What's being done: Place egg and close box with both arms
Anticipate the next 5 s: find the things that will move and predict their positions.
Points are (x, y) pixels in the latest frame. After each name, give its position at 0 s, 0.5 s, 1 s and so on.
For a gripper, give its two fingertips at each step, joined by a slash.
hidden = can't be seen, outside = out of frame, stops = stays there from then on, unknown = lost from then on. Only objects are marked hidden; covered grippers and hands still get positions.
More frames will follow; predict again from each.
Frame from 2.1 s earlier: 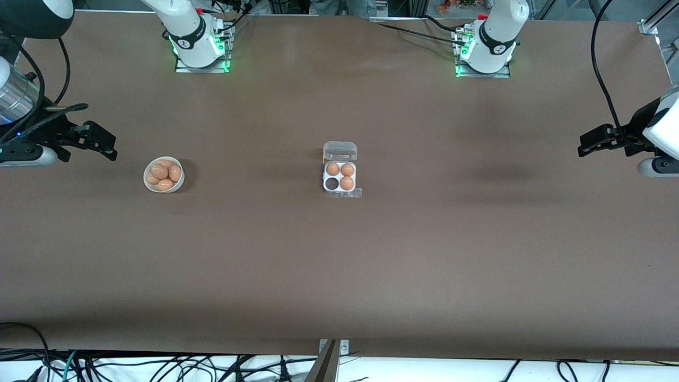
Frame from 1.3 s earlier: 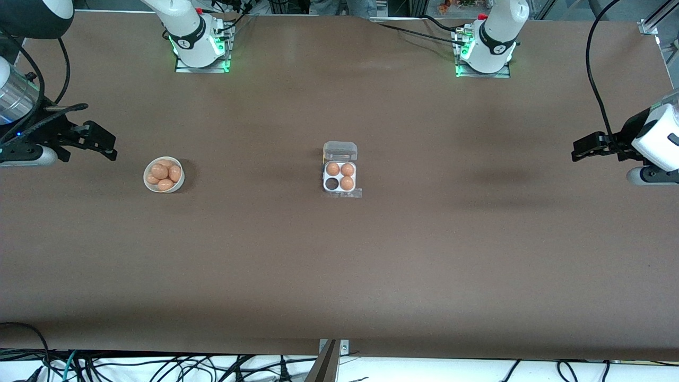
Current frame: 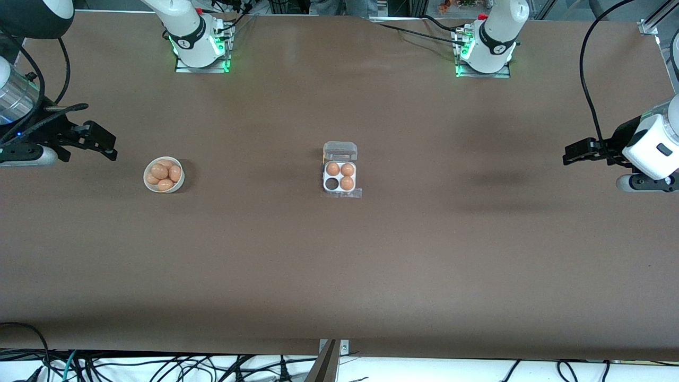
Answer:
robot's right gripper: (71, 158)/(113, 157) (71, 158)/(113, 157) (71, 158)/(114, 157) (101, 170)/(140, 167) (132, 188)/(164, 186) (144, 181)/(174, 179) (141, 177)/(170, 174) (144, 174)/(172, 171) (140, 174)/(168, 170) (143, 174)/(167, 171) (147, 174)/(165, 172)

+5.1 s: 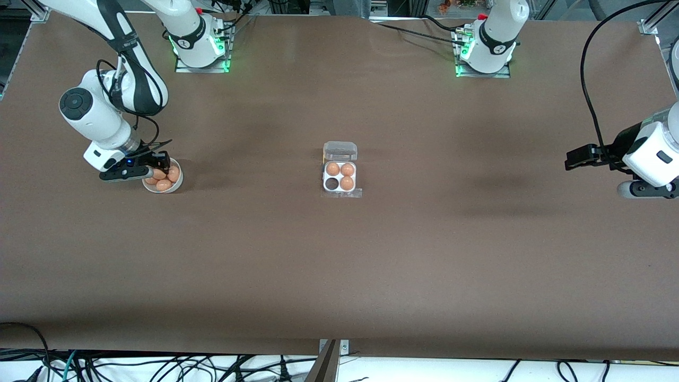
brown egg: hidden hidden hidden hidden hidden (168, 175) (206, 179) (245, 182) (284, 183) (322, 185) (329, 186)
robot's right gripper: (148, 174)/(165, 172) (150, 174)/(164, 172) (150, 174)/(164, 172) (151, 174)/(165, 172) (151, 174)/(165, 172) (147, 177)/(161, 174) (174, 176)/(191, 174) (243, 178)/(259, 178) (296, 175)/(311, 177) (315, 180)/(330, 181) (323, 182)/(337, 184)

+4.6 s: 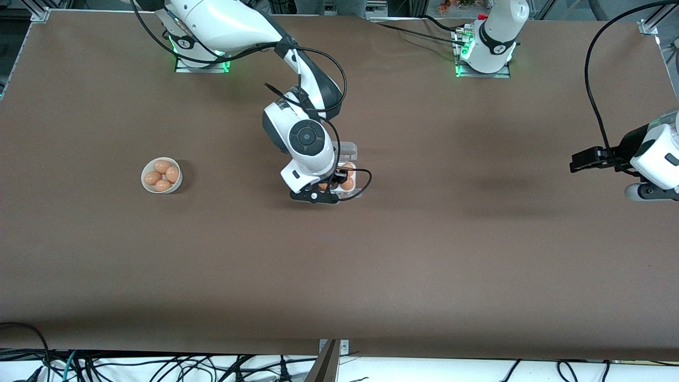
robot's left gripper: (573, 168)/(614, 167) (577, 168)/(620, 167) (574, 168)/(611, 167) (550, 153)/(561, 154) (494, 151)/(494, 151) (452, 143)/(453, 143) (401, 135)/(401, 135) (375, 126)/(376, 126) (344, 123)/(344, 123) (336, 120)/(337, 120) (337, 131)/(337, 131)
robot's right gripper: (317, 181)/(331, 183) (324, 181)/(339, 182) (325, 180)/(339, 182) (321, 180)/(342, 182) (318, 181)/(346, 183) (299, 199)/(328, 201) (257, 210)/(289, 215) (183, 206)/(220, 204) (84, 147)/(127, 144) (80, 133)/(122, 131) (84, 144)/(126, 141)

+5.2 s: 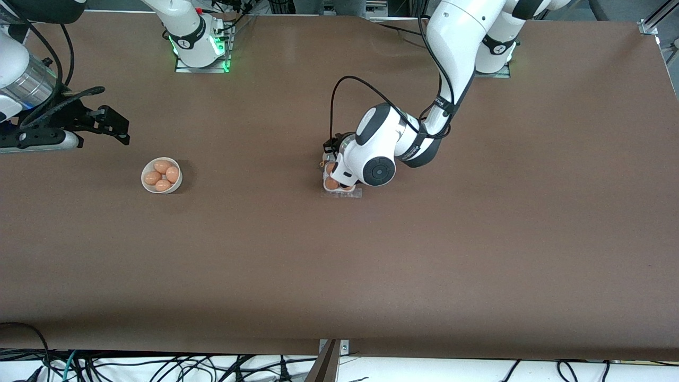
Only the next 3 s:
robot's left gripper: (337, 136)/(337, 136) (358, 155)/(360, 155) (417, 192)/(442, 183) (467, 216)/(498, 206) (538, 218)/(577, 212) (588, 196)/(630, 193) (568, 171)/(609, 171)

